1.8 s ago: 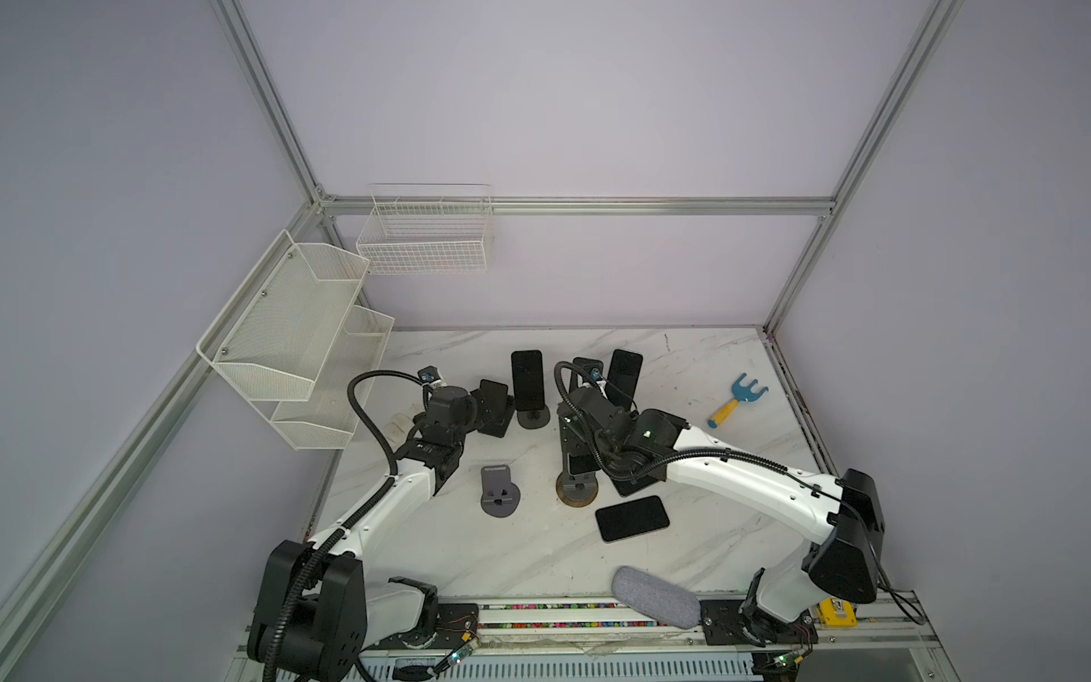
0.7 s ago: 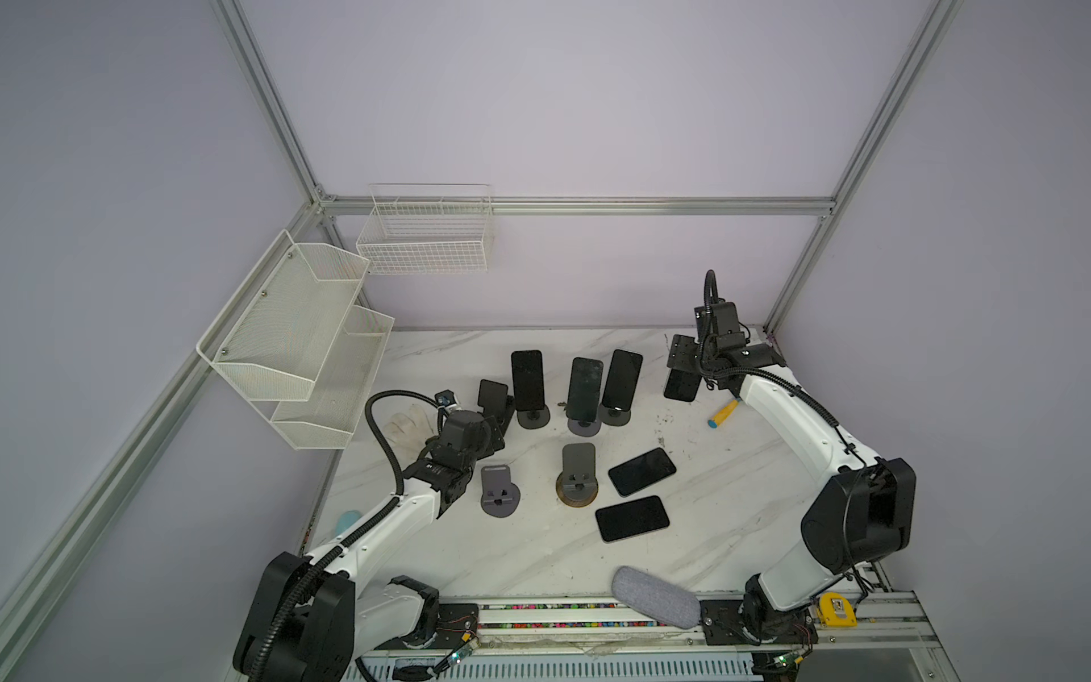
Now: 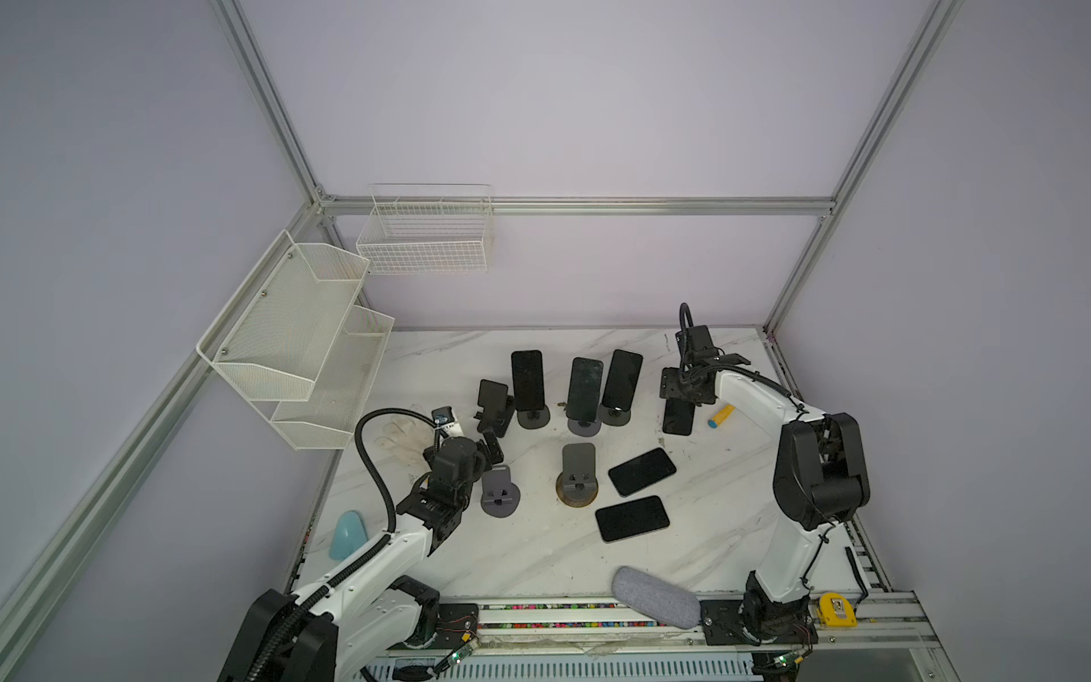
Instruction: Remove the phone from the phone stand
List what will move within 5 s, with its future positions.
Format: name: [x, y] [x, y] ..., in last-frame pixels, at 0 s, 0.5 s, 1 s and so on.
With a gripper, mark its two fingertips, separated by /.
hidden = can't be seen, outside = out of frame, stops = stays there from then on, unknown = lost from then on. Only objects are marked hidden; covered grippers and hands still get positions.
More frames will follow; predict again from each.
robot's left gripper: [448, 441]/[490, 429] [438, 440]/[480, 427] [434, 440]/[478, 426] [433, 441]/[476, 427] [432, 444]/[475, 431] stops
robot's right gripper: [666, 388]/[696, 391] [662, 404]/[691, 406] [659, 413]/[688, 414] [660, 413]/[688, 414] [659, 413]/[687, 413] [657, 412]/[684, 412] [653, 410]/[683, 410] [651, 409]/[683, 409] [665, 385]/[703, 394] [635, 343]/[673, 357] [614, 352]/[652, 365]

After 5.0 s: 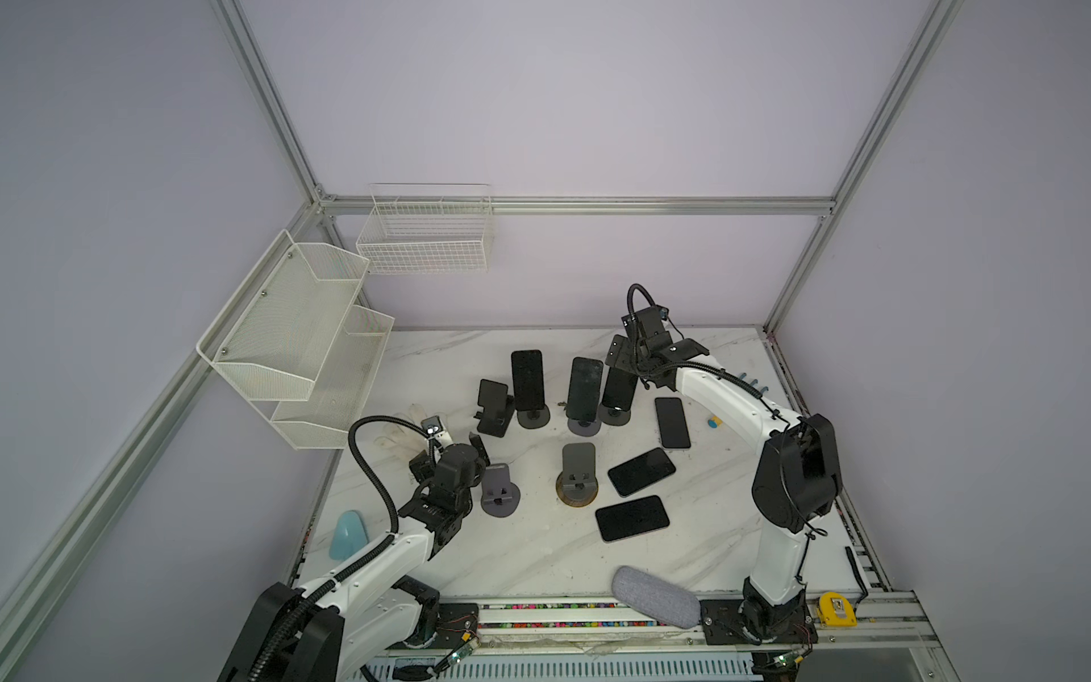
black smartphone: [622, 379] [622, 379] [623, 379] [624, 381] [629, 374] [645, 365] [665, 359] [682, 355] [689, 359] stops
robot's right gripper: [614, 352]/[652, 365] [609, 350]/[646, 363] [611, 362]/[643, 371] [614, 366]/[643, 373] [614, 362]/[644, 366] [626, 344]/[658, 344] [668, 341]/[700, 342] [668, 344]/[698, 343] [674, 347]/[701, 347] stops

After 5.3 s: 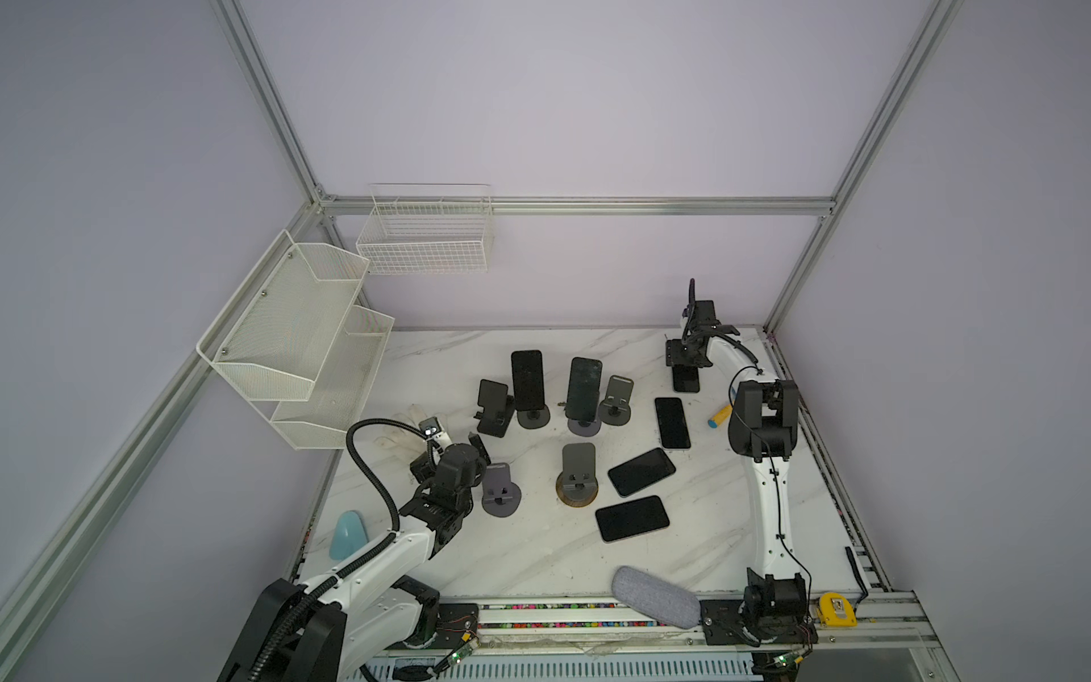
robot's left gripper: [429, 453]/[470, 435] [427, 454]/[469, 437] [427, 456]/[469, 440] [426, 457]/[469, 440] [426, 455]/[468, 438] [425, 455]/[467, 439] [424, 455]/[467, 438] [425, 455]/[467, 438] [429, 451]/[472, 437] [442, 419]/[486, 406] [481, 375]/[525, 369]
robot's right gripper: [667, 358]/[693, 358] [667, 361]/[692, 361] [670, 363]/[695, 364] [670, 364]/[695, 365] [670, 364]/[695, 366] [669, 364]/[697, 365] [670, 363]/[697, 365] [672, 363]/[704, 369] [688, 333]/[722, 349] [672, 382]/[706, 396] [673, 392]/[705, 406]

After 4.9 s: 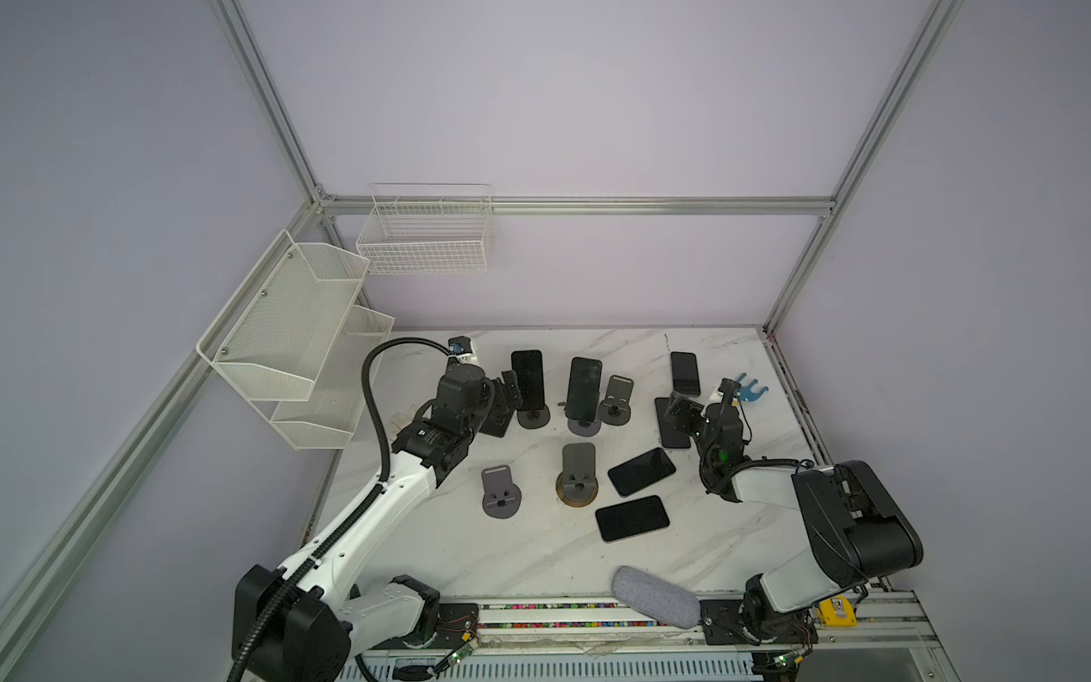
robot's left gripper: [470, 383]/[514, 375] [497, 370]/[539, 367] [507, 359]/[548, 357] [507, 364]/[546, 363] [510, 364]/[549, 362] stops

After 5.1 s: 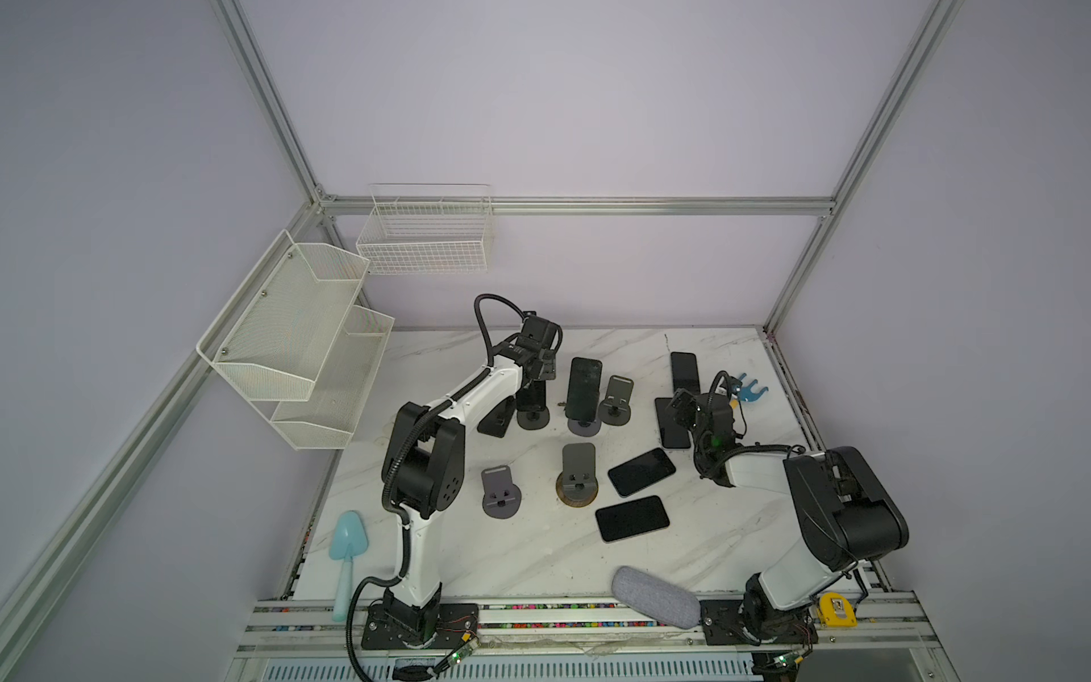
black smartphone: [530, 380] [525, 372] [480, 359] [452, 369] [450, 390] [457, 399] [459, 398] [463, 382] stops
robot's left gripper: [517, 364]/[545, 363] [512, 349]/[542, 351] [468, 332]/[499, 334] [427, 342]/[457, 343] [437, 372]/[465, 372] [446, 385]/[472, 383] [449, 384]/[475, 382] [450, 362]/[476, 359] [456, 366]/[481, 363] stops

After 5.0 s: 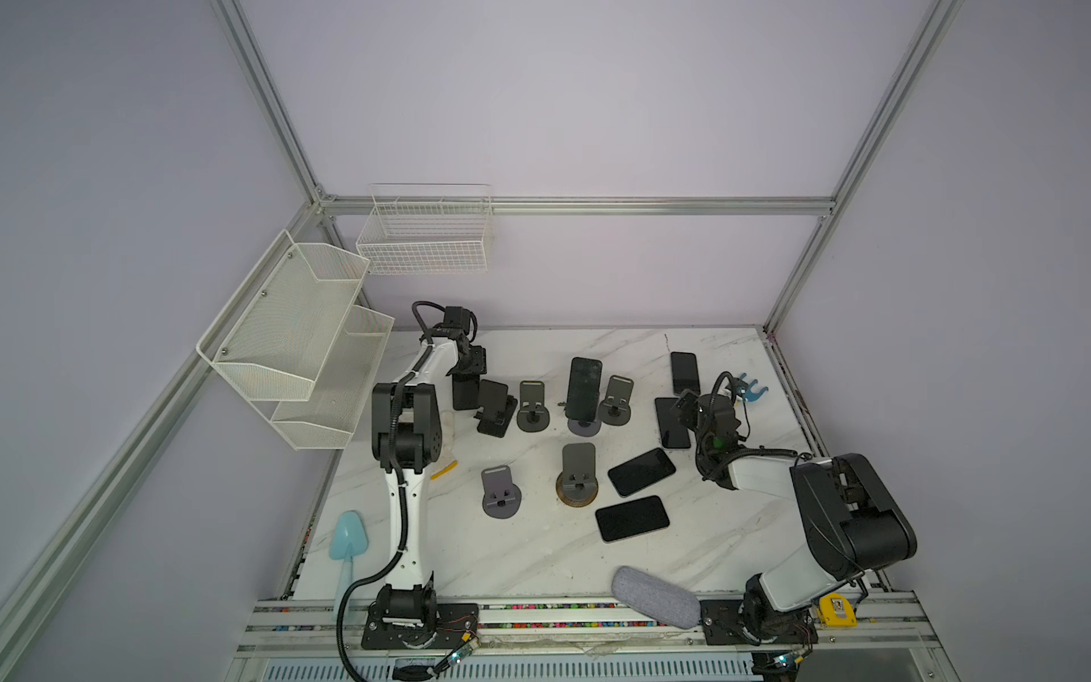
robot's left gripper: [456, 368]/[481, 366] [456, 378]/[480, 376] [456, 378]/[481, 375] [455, 377]/[482, 374] [455, 377]/[482, 374] [455, 376]/[484, 373] [447, 335]/[480, 328] [468, 362]/[501, 355] [482, 378]/[518, 372] [461, 409]/[502, 400] [443, 425]/[485, 415]
robot's right gripper: [685, 392]/[718, 412] [685, 392]/[718, 412] [685, 392]/[718, 412] [687, 390]/[720, 411] [688, 390]/[720, 410] [687, 390]/[720, 410] [690, 390]/[723, 410] [665, 361]/[698, 378] [600, 361]/[638, 370] [572, 360]/[611, 371] [567, 356]/[607, 365]

